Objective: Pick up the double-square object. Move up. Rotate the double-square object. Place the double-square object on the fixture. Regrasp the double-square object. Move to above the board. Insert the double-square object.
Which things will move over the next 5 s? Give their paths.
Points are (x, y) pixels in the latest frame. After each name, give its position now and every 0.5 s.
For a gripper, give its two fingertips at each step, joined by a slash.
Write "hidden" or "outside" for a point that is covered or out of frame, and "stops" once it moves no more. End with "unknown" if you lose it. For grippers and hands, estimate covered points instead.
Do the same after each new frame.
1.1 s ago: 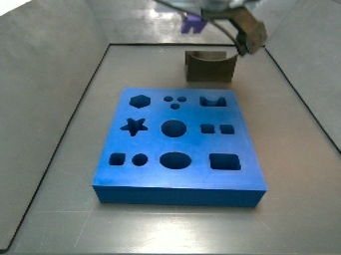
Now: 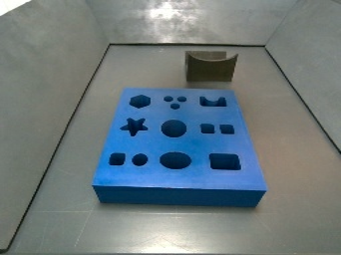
purple double-square peg: hidden hidden hidden hidden (178, 2) (188, 13) (195, 42) (201, 64) (209, 84) (213, 95) (215, 106)
gripper: outside outside outside outside outside outside (212, 34)/(182, 36) (215, 59)/(187, 62) (225, 81)/(199, 82) (233, 94)/(208, 95) (228, 98)/(203, 100)

